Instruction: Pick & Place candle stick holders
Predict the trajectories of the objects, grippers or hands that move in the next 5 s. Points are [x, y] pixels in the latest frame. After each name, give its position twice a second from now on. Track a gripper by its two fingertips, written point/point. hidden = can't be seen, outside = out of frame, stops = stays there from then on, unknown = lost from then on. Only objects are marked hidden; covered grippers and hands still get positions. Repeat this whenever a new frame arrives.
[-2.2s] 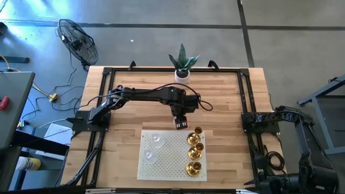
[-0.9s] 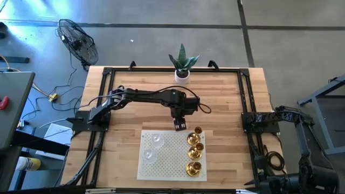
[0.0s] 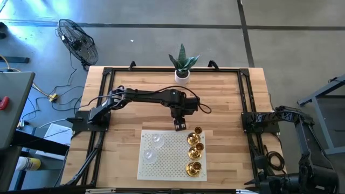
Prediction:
robot's left gripper: [179, 117]/[180, 123] [179, 116]/[180, 122] [178, 116]/[179, 122] [178, 117]/[179, 123] [178, 118]/[180, 124] [178, 120]/[180, 125] [186, 120]/[188, 125] [200, 116]/[202, 122] [206, 115]/[208, 121] [205, 115]/[207, 120] [193, 113]/[195, 118]
robot's right gripper: [246, 187]/[245, 184] [246, 187]/[245, 184] [246, 188]/[245, 185] [247, 188]/[246, 185] [247, 186]/[246, 183] [245, 183]/[244, 180] [237, 181]/[236, 178] [234, 180]/[233, 177] [238, 188]/[237, 185] [235, 188]/[233, 186] [229, 190]/[228, 187]

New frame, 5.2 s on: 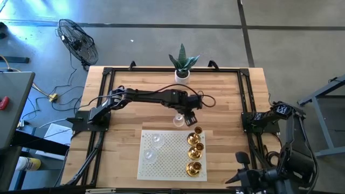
robot's left gripper: [188, 108]/[191, 114] [185, 118]/[187, 123] [185, 114]/[187, 120] [181, 118]/[184, 124] [179, 117]/[182, 123] [178, 118]/[181, 124] [180, 120]/[183, 125] [181, 121]/[184, 126] [183, 121]/[186, 127] stops
robot's right gripper: [227, 187]/[226, 184] [225, 185]/[224, 182] [224, 184]/[224, 182] [225, 184]/[224, 181] [225, 184]/[224, 181] [225, 184]/[224, 181] [224, 184]/[223, 181] [225, 186]/[225, 183] [229, 190]/[228, 187] [230, 193]/[230, 190] [231, 193]/[230, 190]

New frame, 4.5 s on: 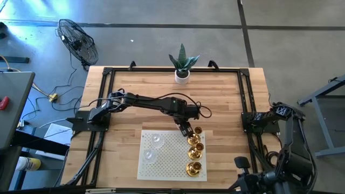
clear glass candlestick holder: [180, 123] [180, 123] [181, 123] [181, 123] [182, 122] [182, 122] [182, 116] [178, 104] [164, 123] [151, 159] [145, 190]
robot's left gripper: [183, 122]/[186, 127] [183, 124]/[186, 129] [183, 123]/[186, 128] [183, 121]/[185, 127] [181, 124]/[183, 129] [184, 124]/[184, 125] [182, 111]/[182, 111] [174, 98]/[174, 99] [159, 102]/[159, 103] [136, 164]/[136, 164] outside
robot's right gripper: [230, 193]/[230, 190] [231, 193]/[230, 190] [230, 192]/[229, 189] [223, 186]/[222, 183] [222, 184]/[221, 181] [220, 191]/[219, 188] outside/[219, 192] [220, 192]/[219, 189] [219, 188]/[218, 186] stops

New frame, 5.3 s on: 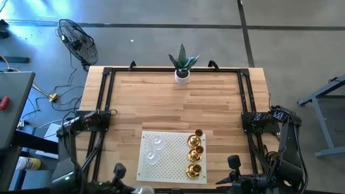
clear glass candlestick holder: [143, 191] [148, 173] [147, 173] [149, 171] stops
clear glass candlestick holder: [152, 157] [152, 157] [152, 157] [153, 157] [152, 154] [152, 151] stops
robot's left gripper: [137, 190]/[137, 190] [144, 170]/[144, 171] [143, 171]/[143, 171] [145, 170]/[145, 170] [146, 170]/[146, 170] [145, 170]/[145, 172] [147, 173]/[146, 175] [148, 169]/[147, 177] [149, 168]/[146, 179] [152, 167]/[149, 177] [151, 166]/[149, 176]
robot's right gripper: [217, 187]/[217, 184] [215, 183]/[215, 181] [215, 181]/[214, 178] [215, 181]/[215, 179] [215, 182]/[215, 179] [215, 182]/[215, 179] [215, 181]/[215, 179] [216, 183]/[215, 180] [216, 183]/[215, 180] [216, 183]/[215, 180] [214, 180]/[214, 177]

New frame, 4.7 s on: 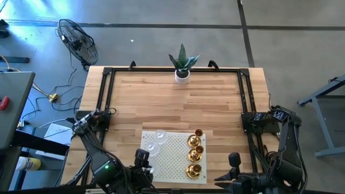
robot's left gripper: [152, 167]/[149, 177] [152, 166]/[149, 177] [151, 158]/[149, 169] [153, 157]/[152, 164] [145, 146]/[145, 146] [127, 123]/[127, 123] [120, 120]/[120, 120] [123, 131]/[123, 131] [126, 140]/[126, 140] [126, 145]/[126, 145] [124, 147]/[124, 147]
robot's right gripper: [216, 183]/[215, 180] [215, 180]/[214, 177] [214, 180]/[213, 177] [207, 172]/[207, 171] [222, 162]/[222, 162] [241, 138]/[241, 138] [246, 127]/[246, 127] [242, 129]/[242, 129] [236, 131]/[236, 131] [234, 130]/[234, 130] [230, 128]/[230, 128]

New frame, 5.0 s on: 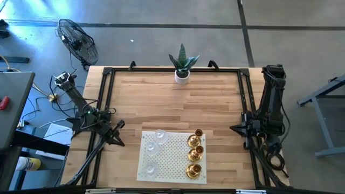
robot's left gripper: [124, 147]/[124, 147] [126, 145]/[126, 145] [128, 142]/[128, 142] stops
robot's right gripper: [230, 128]/[230, 128] [228, 126]/[228, 126] [225, 118]/[225, 118] [225, 108]/[225, 108] [227, 97]/[227, 97] [217, 108]/[217, 108] [206, 127]/[206, 127] [207, 125]/[207, 125] [209, 124]/[209, 124] [214, 122]/[214, 122] [218, 121]/[218, 121]

